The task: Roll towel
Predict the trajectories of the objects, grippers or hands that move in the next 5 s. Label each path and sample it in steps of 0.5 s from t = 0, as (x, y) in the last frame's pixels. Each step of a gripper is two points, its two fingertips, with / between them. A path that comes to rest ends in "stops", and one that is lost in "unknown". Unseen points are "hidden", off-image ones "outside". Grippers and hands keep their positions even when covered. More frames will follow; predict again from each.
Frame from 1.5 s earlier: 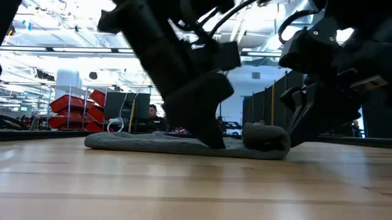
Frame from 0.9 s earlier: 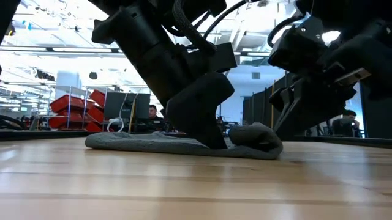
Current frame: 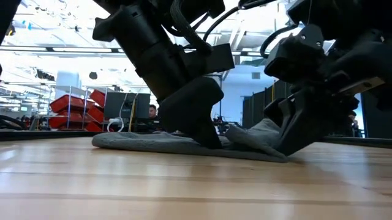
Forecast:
grey towel: (198, 144) (199, 144) (200, 145) (198, 145) (192, 145) (191, 146) (191, 146) (191, 147) (188, 147) (184, 147) (192, 147)
left gripper: (218, 149)/(221, 147) (234, 149)/(237, 147) (250, 148)/(253, 146) (259, 148)/(262, 147) (257, 150)/(260, 148) (257, 150)/(260, 148) (256, 150)/(259, 148) (256, 150)/(259, 148) (254, 151)/(257, 148) (251, 151)/(254, 148) (251, 107)/(255, 103)
right gripper: (277, 156)/(273, 151) (281, 141)/(276, 136) (284, 126)/(280, 121) (275, 119)/(272, 114) (249, 122)/(246, 119) (247, 131)/(244, 129) (267, 116)/(265, 114) (256, 129)/(254, 127) (248, 136)/(245, 134) (242, 139)/(240, 136) (246, 138)/(244, 136)

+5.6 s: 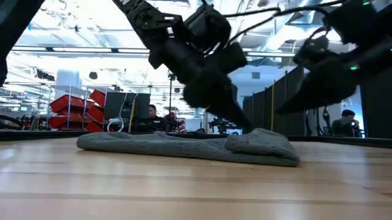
grey towel: (198, 147) (206, 147) (200, 146) (205, 146) (205, 144) (208, 145) (192, 145) (202, 145) (211, 145) stops
left gripper: (249, 128)/(251, 126) (249, 142)/(253, 141) (258, 101)/(262, 99) (262, 131)/(265, 129) (261, 142)/(265, 141) (260, 142)/(264, 141) (247, 127)/(250, 125) (248, 142)/(252, 140) (256, 144)/(260, 142) stops
right gripper: (277, 114)/(274, 111) (329, 150)/(325, 146) (309, 156)/(304, 152) (299, 155)/(295, 150) (286, 139)/(283, 134) (300, 149)/(295, 145) (293, 153)/(287, 148) (289, 153)/(284, 148) (288, 149)/(283, 144) (294, 150)/(289, 145) (300, 151)/(295, 146)

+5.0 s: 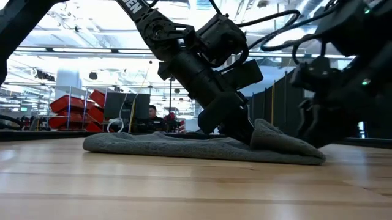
grey towel: (213, 145) (212, 144) (197, 145) stops
left gripper: (255, 145)/(259, 142) (255, 145)/(259, 142) (241, 138)/(245, 136) (253, 128)/(255, 126) (247, 139)/(251, 137) (247, 139)/(251, 137) (247, 139)/(251, 137) (247, 139)/(251, 137) (247, 139)/(251, 137) (247, 139)/(250, 137) (249, 123)/(252, 121)
right gripper: (300, 151)/(295, 146) (277, 127)/(274, 123) (306, 141)/(301, 136) (288, 149)/(283, 144) (282, 136)/(277, 132) (287, 135)/(283, 131) (273, 133)/(269, 129) (276, 141)/(271, 136) (276, 139)/(271, 135) (280, 141)/(275, 136) (286, 148)/(281, 143)

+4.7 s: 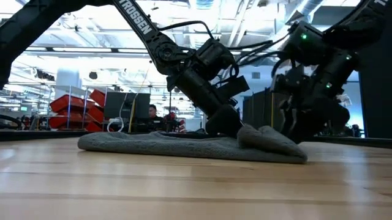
grey towel: (203, 145) (198, 145) (197, 145) (198, 145) (199, 144) (197, 145) (196, 145) (197, 145) (198, 145) (194, 145) (189, 144)
left gripper: (247, 139)/(250, 137) (250, 112)/(253, 110) (250, 116)/(253, 113) (247, 139)/(251, 137) (249, 145)/(252, 142) (256, 130)/(259, 128) (242, 124)/(244, 122) (240, 133)/(243, 131) (238, 142)/(241, 140) (236, 138)/(239, 135) (233, 137)/(235, 134)
right gripper: (284, 145)/(279, 141) (288, 150)/(283, 145) (289, 152)/(284, 147) (290, 153)/(284, 148) (275, 136)/(269, 131) (286, 148)/(280, 143) (281, 147)/(275, 142) (279, 146)/(273, 141) (276, 145)/(271, 140) (274, 144)/(269, 139) (272, 145)/(267, 140)

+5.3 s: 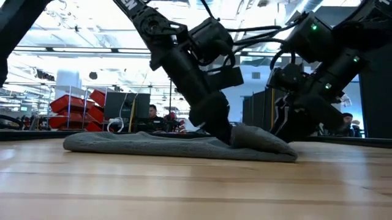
grey towel: (191, 144) (192, 142) (187, 141) (177, 141) (179, 143) (180, 143) (179, 142) (176, 140) (168, 140) (144, 139) (126, 138)
left gripper: (235, 145)/(238, 143) (233, 146)/(236, 143) (227, 143)/(231, 141) (224, 143)/(227, 141) (224, 143)/(227, 141) (224, 142)/(227, 140) (226, 137)/(229, 134) (213, 129)/(216, 127) (193, 122)/(197, 120) (189, 109)/(193, 106) (173, 100)/(178, 98)
right gripper: (271, 145)/(266, 140) (260, 129)/(256, 125) (245, 124)/(240, 120) (234, 126)/(229, 121) (248, 134)/(243, 130) (256, 139)/(251, 134) (244, 129)/(240, 124) (238, 121)/(233, 117) (229, 117)/(225, 113) (208, 118)/(204, 114) (189, 122)/(186, 118)

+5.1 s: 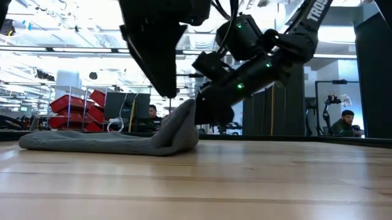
grey towel: (123, 138) (110, 137) stops
left gripper: (170, 98)/(175, 96) (174, 83)/(149, 82) (177, 103)/(144, 109) (168, 116)/(147, 121) (157, 121)/(135, 125) (136, 130)/(121, 133) (137, 127)/(138, 128) (138, 129)/(137, 129) (139, 122)/(134, 123) (157, 85)/(137, 92) (204, 74)/(190, 84)
right gripper: (185, 122)/(182, 119) (162, 133)/(159, 129) (161, 132)/(158, 128) (160, 132)/(157, 128) (159, 131)/(156, 128) (154, 130)/(152, 126) (154, 127)/(151, 123) (155, 128)/(153, 125) stops

